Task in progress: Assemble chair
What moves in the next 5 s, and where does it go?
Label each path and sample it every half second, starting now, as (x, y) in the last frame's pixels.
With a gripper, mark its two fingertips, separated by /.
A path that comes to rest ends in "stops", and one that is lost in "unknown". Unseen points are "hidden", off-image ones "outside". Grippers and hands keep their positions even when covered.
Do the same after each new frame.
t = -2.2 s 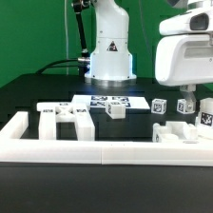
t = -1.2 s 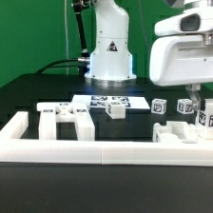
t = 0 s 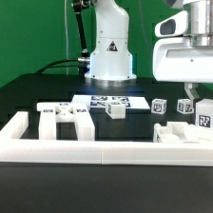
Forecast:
gripper: (201, 109)/outside (191, 109)/outside (192, 111)/outside (197, 111)/outside (198, 112)/outside (203, 111)/outside (202, 111)/outside (202, 111)/outside (205, 110)/outside (198, 109)/outside (192, 111)/outside

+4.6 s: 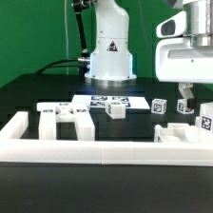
gripper: (195, 109)/outside (192, 112)/outside (197, 112)/outside (206, 112)/outside (205, 111)/outside (204, 111)/outside (203, 110)/outside (207, 110)/outside (197, 109)/outside (196, 111)/outside (195, 113)/outside

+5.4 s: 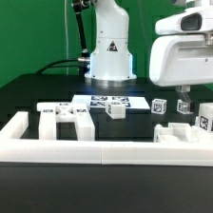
white chair leg: (207, 122) (205, 122) (204, 122) (202, 123) (200, 123) stops
gripper: (193, 112)/outside (203, 111)/outside (202, 110)/outside (193, 110)/(211, 111) (182, 97)/outside (172, 94)/(211, 94) (162, 92)/(195, 91) (145, 92)/(177, 91) (111, 97)/(141, 94) (104, 100)/(134, 98) (99, 105)/(127, 102)

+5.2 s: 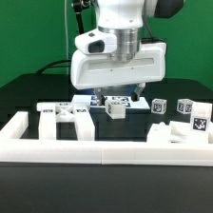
white chair leg: (115, 109) (115, 109) (115, 109) (115, 109) (115, 109) (115, 109) (115, 109) (120, 99) (125, 93) (130, 94) (138, 94)
gripper: (103, 105)/(131, 102) (103, 106)/(131, 103) (102, 107)/(130, 103) (99, 107)/(126, 104) (100, 109)/(127, 106) (102, 112)/(128, 109) (109, 112)/(121, 110) (114, 103)/(126, 102) (117, 97)/(130, 96) (126, 98)/(139, 96) (129, 99)/(142, 97)

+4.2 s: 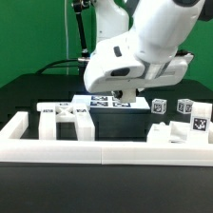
white chair leg: (125, 93) (133, 94) (142, 92) (148, 87) (151, 89) (150, 92) (156, 95) (161, 97) (157, 98) (157, 100) (163, 102)
gripper: (121, 96)/(134, 94) (126, 99)/(139, 97) (136, 90)/(150, 89) (139, 87)/(153, 87) (144, 80)/(160, 81) (149, 80)/(164, 80) (153, 86)/(170, 86) (155, 86)/(172, 86) (149, 85)/(166, 86) (150, 87)/(167, 89) (155, 88)/(172, 90)

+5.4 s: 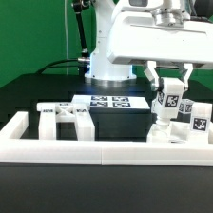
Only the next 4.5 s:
white chair leg: (200, 123) (200, 123) (199, 123) (197, 123) (194, 123) (193, 123) (194, 123) stops
white chair leg: (168, 103) (168, 105) (163, 109) (161, 112) (158, 114) stops
white chair seat: (179, 135) (179, 135) (178, 135) (176, 135) (173, 135) stops
gripper: (162, 90)/(178, 91) (162, 93)/(178, 94) (155, 98)/(171, 98) (155, 102)/(171, 102) (152, 103)/(168, 104) (151, 103)/(166, 104) (149, 104)/(171, 106) (139, 99)/(175, 101) (142, 94)/(177, 96) (145, 102)/(180, 100)

